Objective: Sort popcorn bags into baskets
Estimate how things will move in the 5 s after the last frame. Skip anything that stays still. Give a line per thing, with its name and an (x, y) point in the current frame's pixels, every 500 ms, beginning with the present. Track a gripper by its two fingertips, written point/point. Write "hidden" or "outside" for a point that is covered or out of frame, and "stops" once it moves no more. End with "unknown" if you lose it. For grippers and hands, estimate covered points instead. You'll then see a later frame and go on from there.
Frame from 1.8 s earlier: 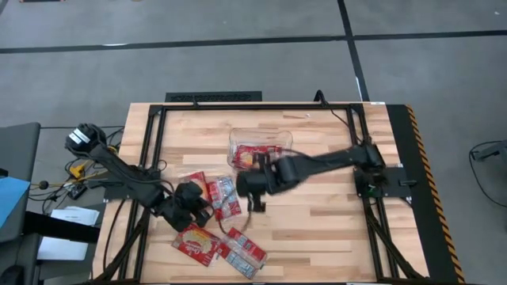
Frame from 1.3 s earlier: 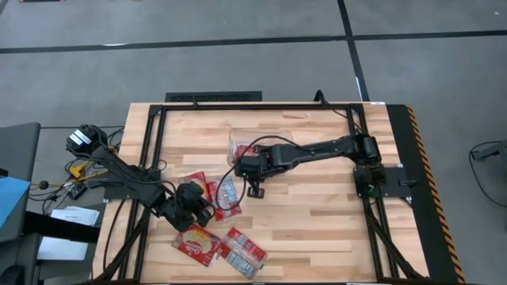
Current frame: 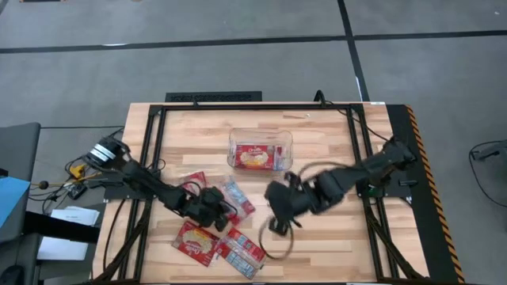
red popcorn bag: (235, 201) (242, 209) (243, 211) (243, 211) (243, 211) (244, 210) (245, 210) (247, 202) (252, 166) (261, 147) (257, 152)
robot's left gripper: (228, 211)/(228, 211) (234, 222)/(234, 222) (235, 221)/(235, 221) (236, 220)/(236, 220) (236, 219)/(236, 219) (237, 218)/(237, 218) (238, 217)/(238, 217) (237, 215)/(237, 215) (231, 206)/(231, 206) (227, 203)/(227, 203) (225, 202)/(225, 202)
robot's right gripper: (268, 205)/(268, 204) (265, 217)/(274, 206) (256, 209)/(265, 199) (252, 211)/(260, 200) (249, 214)/(256, 204) (249, 218)/(254, 209) (251, 215)/(252, 214) (255, 204)/(255, 204) (262, 158)/(262, 158) (267, 139)/(267, 139) (262, 150)/(262, 148)

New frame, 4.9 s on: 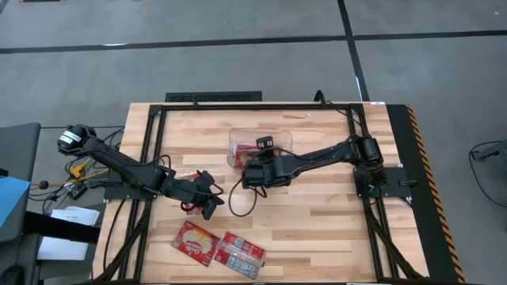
red popcorn bag: (192, 193) (192, 193) (194, 192) (200, 194) (217, 204) (218, 204) (221, 204) (222, 204) (223, 204) (224, 195) (238, 170)
robot's left gripper: (226, 202)/(226, 202) (225, 202)/(225, 202) (193, 207)/(193, 207) (195, 207)/(195, 207) (212, 217)/(212, 217) (212, 217)/(212, 217) (215, 217)/(215, 217) stops
robot's right gripper: (263, 148)/(263, 148) (257, 161)/(256, 153) (260, 191)/(262, 179) (265, 211)/(268, 201) (245, 216)/(251, 202) (232, 195)/(239, 184) (233, 199)/(239, 188) (229, 202)/(236, 191) (227, 211)/(231, 202) (228, 207)/(228, 207) (249, 156)/(249, 156)

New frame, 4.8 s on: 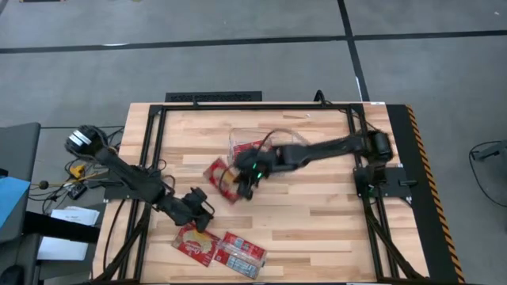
red popcorn bag: (225, 180) (258, 154) (263, 155) (260, 157) stops
red popcorn bag: (196, 243) (196, 243) (196, 243) (196, 243) (196, 243) (196, 243) (214, 240) (234, 229) (248, 222) (253, 220) (255, 217)
red popcorn bag: (240, 255) (240, 255) (240, 255) (240, 255) (240, 255) (240, 255) (251, 254) (266, 250) (275, 248) stops
robot's left gripper: (215, 219)/(215, 219) (213, 209)/(213, 209) (212, 207)/(212, 207) (212, 206)/(212, 206) (198, 231)/(198, 231) (182, 244)/(182, 244) (197, 238)/(197, 238) (223, 223)/(223, 223) (227, 218)/(227, 218) (232, 218)/(232, 218) (234, 218)/(234, 218)
robot's right gripper: (233, 184)/(233, 183) (269, 141)/(269, 141) (270, 156)/(270, 156) (265, 147)/(263, 140) (265, 153)/(264, 142) (265, 182)/(265, 172) (260, 210)/(261, 197) (252, 212)/(255, 199) (254, 213)/(257, 202) (254, 224)/(256, 214) (256, 223)/(256, 222)

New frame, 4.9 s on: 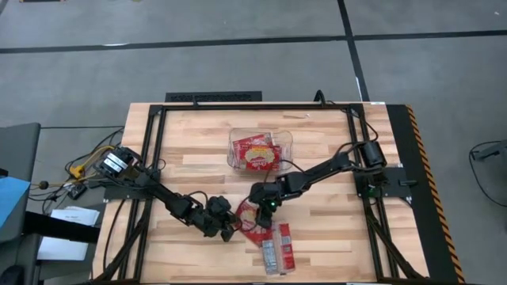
red popcorn bag: (255, 222) (256, 199) (260, 169) (263, 149) (259, 150) (260, 154) stops
robot's left gripper: (234, 218)/(234, 218) (233, 219)/(233, 219) (221, 207)/(221, 207) (219, 207)/(219, 207) (218, 207)/(218, 207) (218, 206)/(218, 206) (247, 214)/(247, 214) (264, 245)/(264, 245) (268, 245)/(268, 245) (274, 248)/(274, 248) (270, 246)/(270, 246)
robot's right gripper: (255, 223)/(256, 219) (255, 213)/(255, 213) (262, 168)/(263, 168) (267, 138)/(267, 138) (263, 150)/(263, 149) (263, 146)/(260, 137) (277, 141)/(277, 130) (298, 172)/(300, 161) (299, 239)/(306, 229) (301, 252)/(309, 247) (293, 258)/(305, 254)

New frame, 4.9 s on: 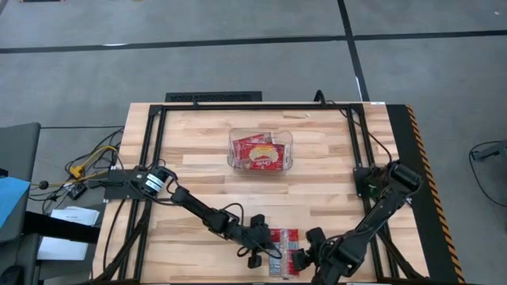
red popcorn bag: (284, 253) (283, 253) (280, 251) (275, 240) (265, 190) (259, 157) (261, 150) (263, 153) (264, 155) stops
robot's left gripper: (270, 247)/(270, 247) (268, 246)/(268, 246) (268, 245)/(268, 245) (262, 242)/(262, 242) (230, 223)/(230, 223) (211, 206)/(211, 206) (204, 204)/(204, 204) (204, 206)/(204, 206) (204, 204)/(204, 204) (204, 204)/(204, 204) (174, 164)/(174, 164)
robot's right gripper: (295, 256)/(307, 252) (281, 261)/(293, 257) (280, 254)/(287, 252) (278, 251)/(278, 251) (274, 211)/(274, 211) (267, 147)/(267, 147) (266, 140)/(266, 139) (269, 152)/(268, 150) (274, 164)/(270, 156) (259, 162)/(258, 150) (258, 150)/(259, 137)

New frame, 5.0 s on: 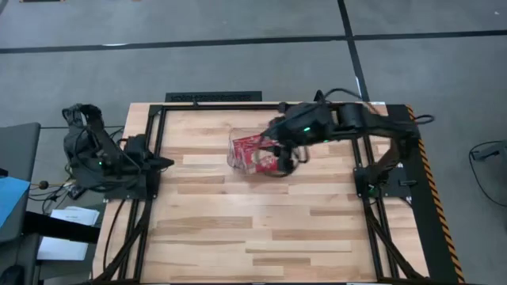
robot's left gripper: (174, 164)/(174, 164) (172, 162)/(172, 162) (171, 157)/(171, 157) (176, 160)/(176, 160) (186, 172)/(186, 172) (188, 176)/(188, 176) (188, 183)/(188, 183) stops
robot's right gripper: (258, 150)/(259, 137) (285, 158)/(286, 150) (307, 149)/(308, 143) (326, 148)/(326, 143) (320, 148)/(321, 144) (318, 151)/(319, 147) stops

